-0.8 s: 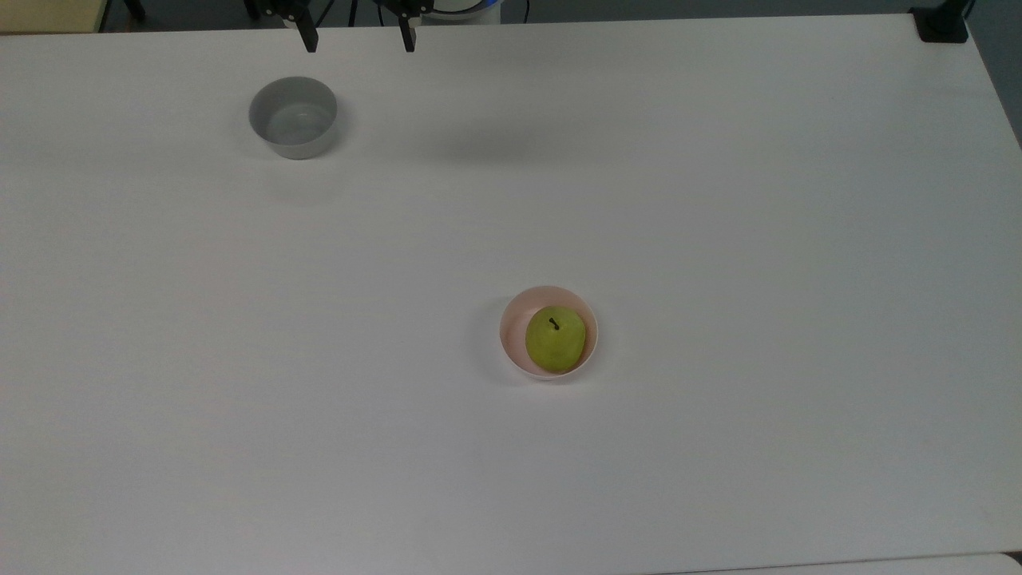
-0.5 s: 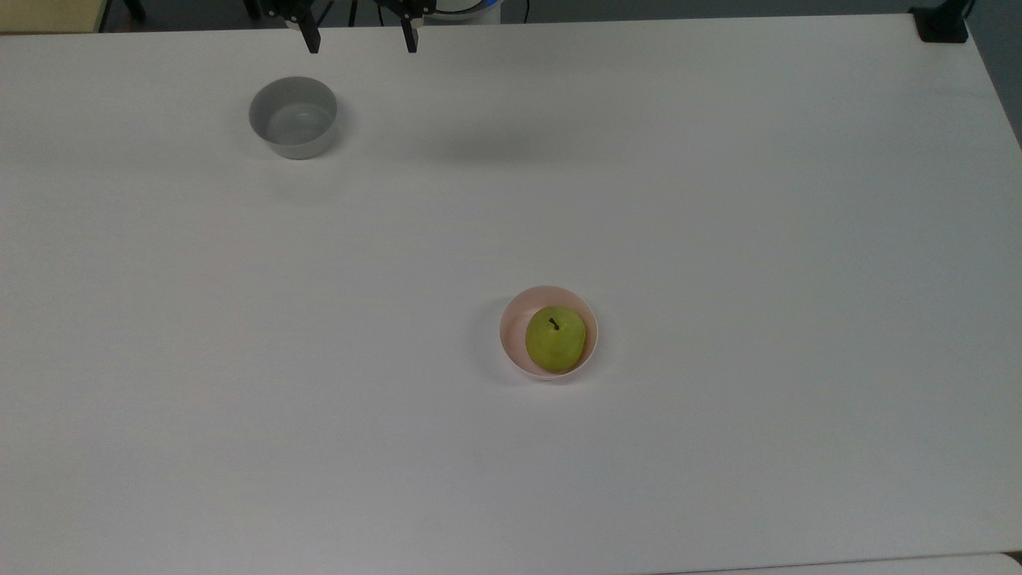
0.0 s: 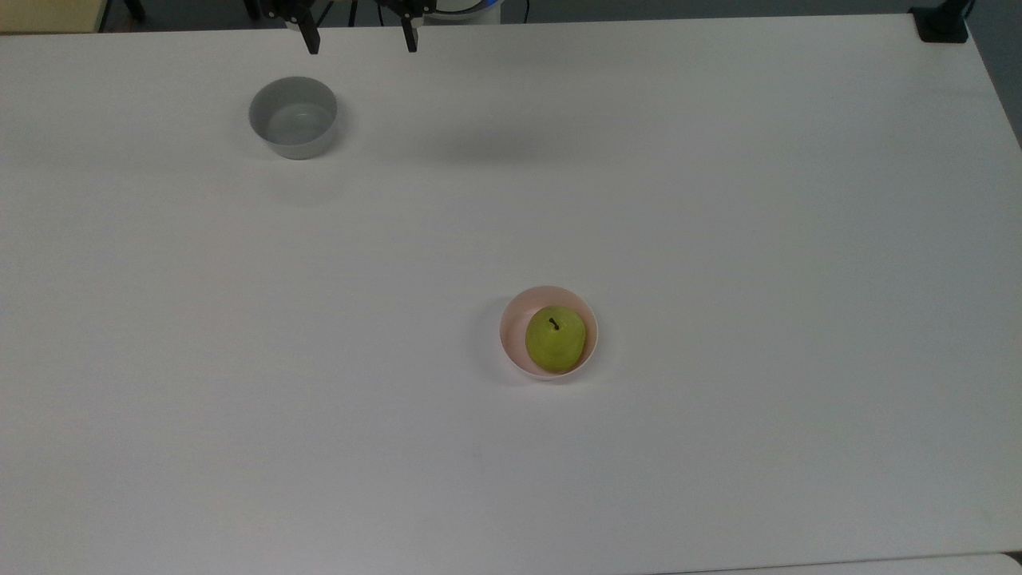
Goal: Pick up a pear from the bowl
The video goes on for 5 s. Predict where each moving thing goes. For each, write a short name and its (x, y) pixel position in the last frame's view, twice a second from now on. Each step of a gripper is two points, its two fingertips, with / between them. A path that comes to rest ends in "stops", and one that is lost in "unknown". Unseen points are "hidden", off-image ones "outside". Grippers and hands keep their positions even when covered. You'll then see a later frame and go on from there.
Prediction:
green pear: (556, 339) (556, 339) (556, 339) (556, 339) (556, 339) (555, 339) (550, 343) (549, 345) (549, 331) (504, 265) (458, 161)
black two-finger gripper: (313, 53)/(412, 50) (315, 69)/(414, 49) (373, 126)/(465, 100) (455, 215)/(543, 195) (493, 282)/(578, 275) (516, 316)/(596, 310) (523, 340)/(582, 335) (525, 345)/(580, 339) (524, 327)/(581, 322) (473, 258)/(536, 256) (424, 154)/(490, 154)

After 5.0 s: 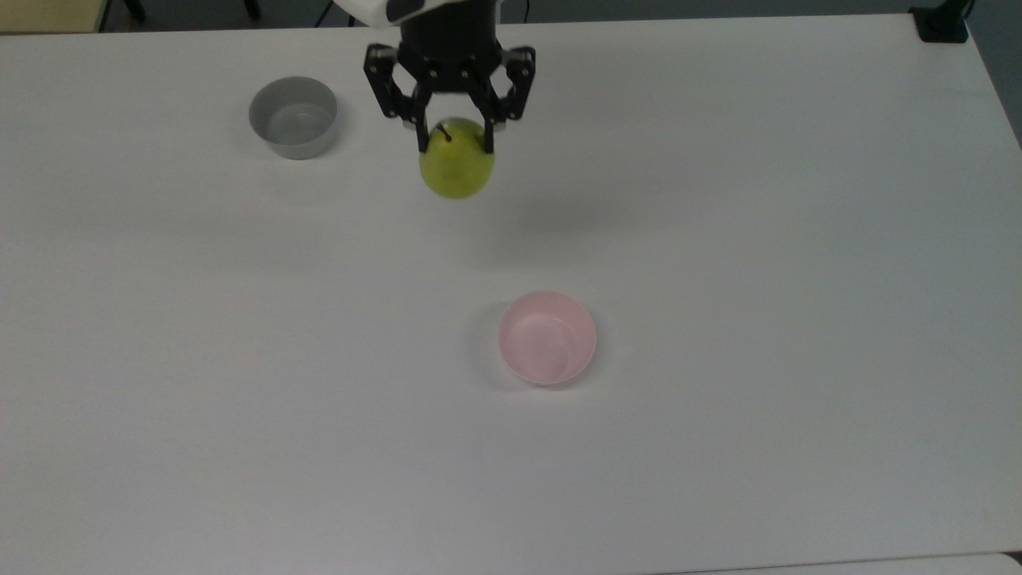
green pear: (457, 158) (374, 106) (296, 132) (254, 229) (251, 285) (261, 304) stops
black two-finger gripper: (423, 152)/(489, 152) (337, 101)/(404, 93) (256, 127)/(324, 115) (216, 223)/(280, 218) (215, 282)/(273, 276) (229, 303)/(283, 294) (216, 308)/(289, 295) (202, 304)/(288, 290) (200, 217)/(289, 200) (213, 123)/(304, 105) (287, 47)/(381, 36)

